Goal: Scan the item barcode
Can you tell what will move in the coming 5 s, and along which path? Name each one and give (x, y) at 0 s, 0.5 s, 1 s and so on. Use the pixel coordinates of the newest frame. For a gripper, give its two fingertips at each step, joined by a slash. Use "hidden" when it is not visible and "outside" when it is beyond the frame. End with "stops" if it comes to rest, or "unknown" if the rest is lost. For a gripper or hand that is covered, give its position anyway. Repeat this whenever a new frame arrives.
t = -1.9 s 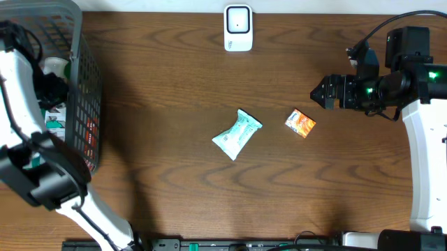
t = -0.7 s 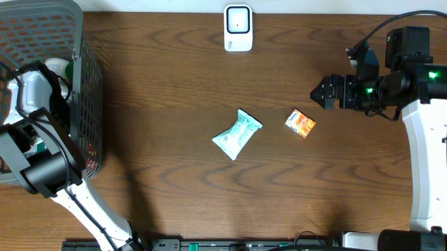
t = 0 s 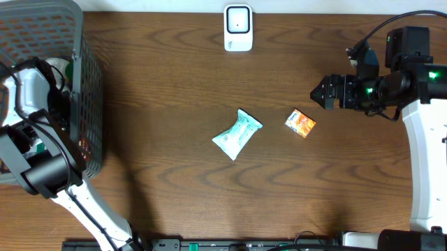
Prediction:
red Nescafe stick sachet: (82, 132) (82, 129) (82, 129) (82, 129) (77, 123) (32, 90) (123, 90) (190, 110) (243, 134) (275, 149) (275, 149)
robot's left gripper: (78, 125)/(79, 124) (54, 97)/(55, 96) (62, 112)/(79, 103) (69, 113)/(84, 105) (75, 107)/(76, 107) (5, 55)/(7, 54) (118, 62)/(119, 62) (245, 107)/(246, 108) (267, 122)/(283, 126) (229, 85)/(246, 89) (49, 21)/(78, 11)

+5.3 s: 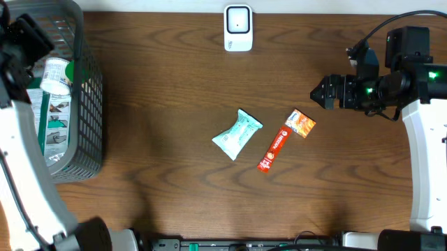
white tub with blue label: (57, 75) (57, 75) (56, 76) (56, 79) hidden hidden hidden (100, 85) (146, 110) (179, 125) (194, 134)
small jar with green lid: (76, 73) (76, 73) (76, 76) (76, 92) (76, 93) (76, 95) (76, 95) hidden hidden (76, 95) (76, 95)
robot's left gripper: outside/(31, 11) (10, 53)/(41, 40) (27, 57)/(58, 48) (40, 64)/(67, 57) (27, 49)/(53, 43) outside/(3, 1) outside/(16, 21) (66, 60)/(100, 52) (144, 92)/(174, 93) (177, 110)/(202, 113) (186, 122)/(210, 121)

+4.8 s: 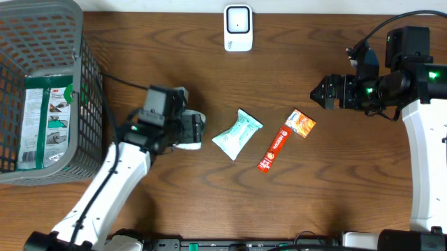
white tub with blue label: (189, 130) (201, 139) stops
robot's left gripper: (185, 115)/(209, 117) (197, 127)/(220, 126) (196, 129)/(221, 127) (195, 115)/(223, 114) (191, 114)/(219, 113) (187, 105)/(216, 106) (88, 26)/(130, 18) outside/(30, 15) (40, 70)/(70, 53) (58, 84)/(84, 68) (54, 87)/(74, 74)

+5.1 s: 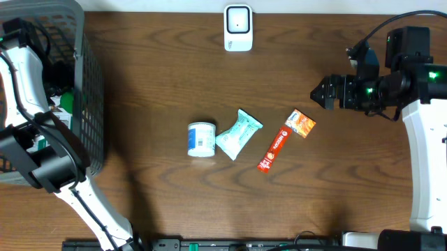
small jar with green lid: (73, 102) (73, 105) (73, 106) (71, 104) (68, 100) hidden (84, 83) (128, 104) (172, 126) (204, 141) (220, 148)
robot's left gripper: (53, 88)/(75, 75) (63, 97)/(83, 84) (64, 99)/(85, 85) (67, 103)/(85, 90) (38, 70)/(59, 56) outside/(21, 32) (76, 71)/(107, 60) (136, 95)/(162, 91) (166, 125)/(190, 126) (224, 133)/(247, 141) (248, 145)/(268, 155)

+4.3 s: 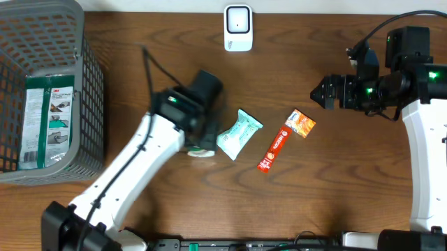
small jar with green lid: (198, 139) (214, 145) (230, 152) (247, 158) stops
robot's left gripper: (197, 128)/(221, 133) (246, 142)/(267, 153) (249, 145)/(269, 156) (249, 136)/(277, 152) (206, 64)/(243, 73) (38, 44)/(79, 27) outside/(28, 50) (23, 98)/(59, 86) (18, 111)/(53, 100) (25, 118)/(59, 110) (35, 115)/(67, 107)

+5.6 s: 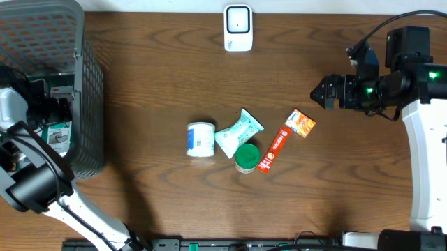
green and white 3M gloves pack: (47, 123) (46, 122) (29, 96) (51, 85) (72, 75) (99, 73) (148, 102) (161, 119) (163, 123) (161, 127) (159, 131)
robot's left gripper: (34, 112)/(66, 105) (50, 107)/(52, 107) (23, 76)/(25, 75) outside outside (111, 49)/(113, 49) (164, 84)/(166, 84) (166, 99)/(168, 99) (169, 105)/(170, 105) (160, 112)/(181, 109) (161, 113)/(162, 113)

